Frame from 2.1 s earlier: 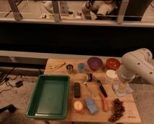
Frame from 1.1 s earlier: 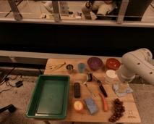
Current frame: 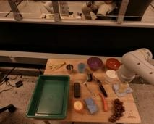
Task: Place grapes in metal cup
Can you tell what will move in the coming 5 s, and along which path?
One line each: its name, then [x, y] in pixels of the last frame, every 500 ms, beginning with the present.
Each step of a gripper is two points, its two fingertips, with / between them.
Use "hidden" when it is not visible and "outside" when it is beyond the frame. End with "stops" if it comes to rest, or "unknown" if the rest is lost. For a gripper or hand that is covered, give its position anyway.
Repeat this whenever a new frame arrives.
robot's right gripper: [120, 91]/[115, 73] [120, 91]/[115, 73] [120, 91]/[115, 73] [120, 91]/[115, 73] [120, 91]/[115, 73] [120, 91]/[116, 74] [121, 95]/[117, 77] [121, 100]/[117, 81] [121, 105]/[116, 85] [123, 109]/[118, 89] [124, 112]/[119, 91]

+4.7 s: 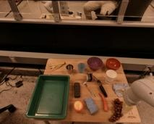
bunch of dark red grapes: [118, 110] [118, 110] [118, 110] [118, 110] [118, 110] [117, 110] [117, 111] [116, 110] [115, 109] [115, 108] [119, 109]
robot's right gripper: [124, 110]/[119, 90] [124, 111]/[119, 91] [124, 111]/[119, 91] [124, 116]/[119, 96] [122, 116]/[117, 96] [121, 118]/[117, 98] [121, 120]/[117, 100] [119, 117]/[116, 101] [118, 112]/[117, 107] [118, 110]/[118, 109] [123, 107]/[122, 106]

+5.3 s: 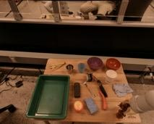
bunch of dark red grapes: [123, 109] [122, 107] [114, 108] [112, 108] [109, 105] [102, 99] [98, 94] [94, 90] [89, 85] [83, 81] [79, 77]
robot's right gripper: [124, 106]/[124, 104] [123, 104]/[123, 103] [115, 104]/[115, 103] [113, 104]/[113, 103] [112, 103]/[112, 102] [100, 93]/[99, 92] [92, 85]/[92, 83] [91, 84]/[91, 83] [91, 84]/[90, 82] [83, 79]/[83, 78] [77, 75]/[77, 74]

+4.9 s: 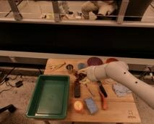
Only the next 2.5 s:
bunch of dark red grapes: [79, 78] [75, 74] [73, 71] [73, 71] [72, 69] [70, 65]
robot's right gripper: [79, 76]/[78, 75] [75, 72]/[74, 71] [73, 69]/[73, 67] [73, 69]/[73, 68] [71, 67]/[71, 66] [69, 63]/[69, 62]

